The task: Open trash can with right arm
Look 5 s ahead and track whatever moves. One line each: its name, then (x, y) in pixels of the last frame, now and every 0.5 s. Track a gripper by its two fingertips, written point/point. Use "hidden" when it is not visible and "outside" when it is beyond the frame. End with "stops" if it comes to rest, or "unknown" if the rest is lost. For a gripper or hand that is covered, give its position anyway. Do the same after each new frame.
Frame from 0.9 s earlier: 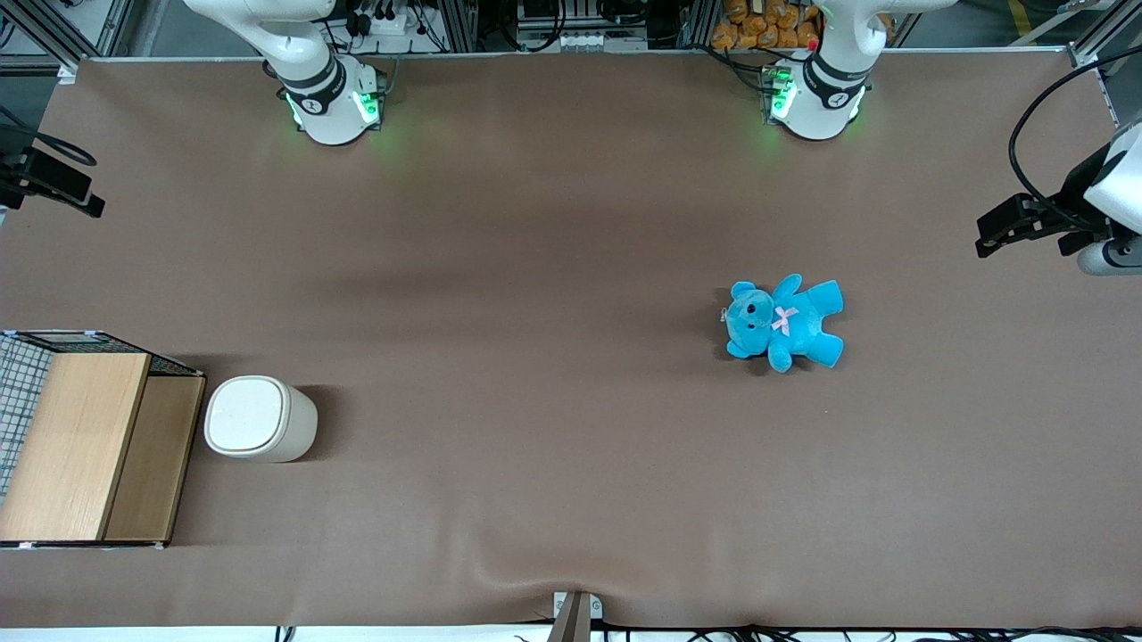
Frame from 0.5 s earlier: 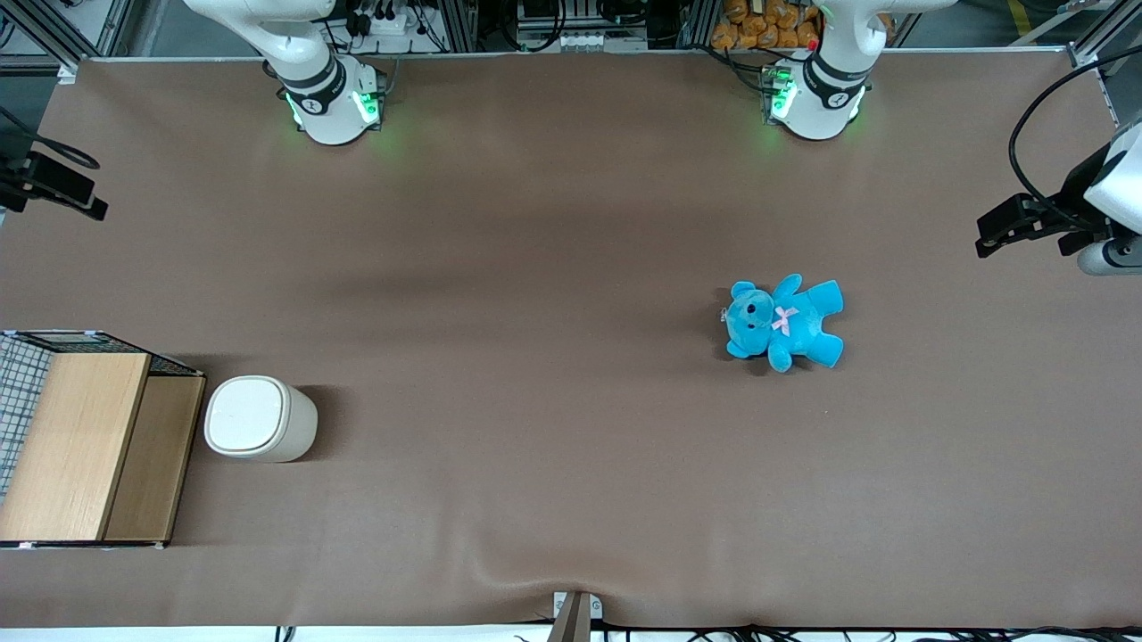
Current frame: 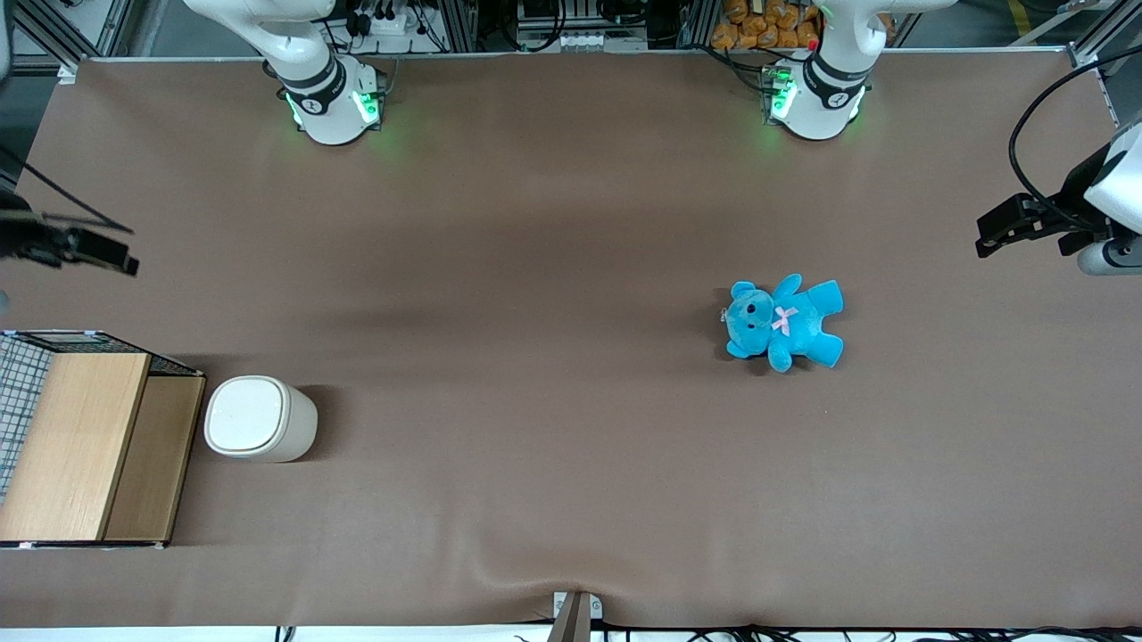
gripper: (66, 261)/(134, 268) (102, 328)/(165, 332) (151, 368)/(178, 368) (204, 403)/(205, 403) (215, 419)/(215, 419) (219, 413)/(220, 413) (220, 404)/(221, 404) (177, 364)/(189, 364) (71, 305)/(132, 305) (34, 231)/(106, 233) (47, 195)/(119, 202)

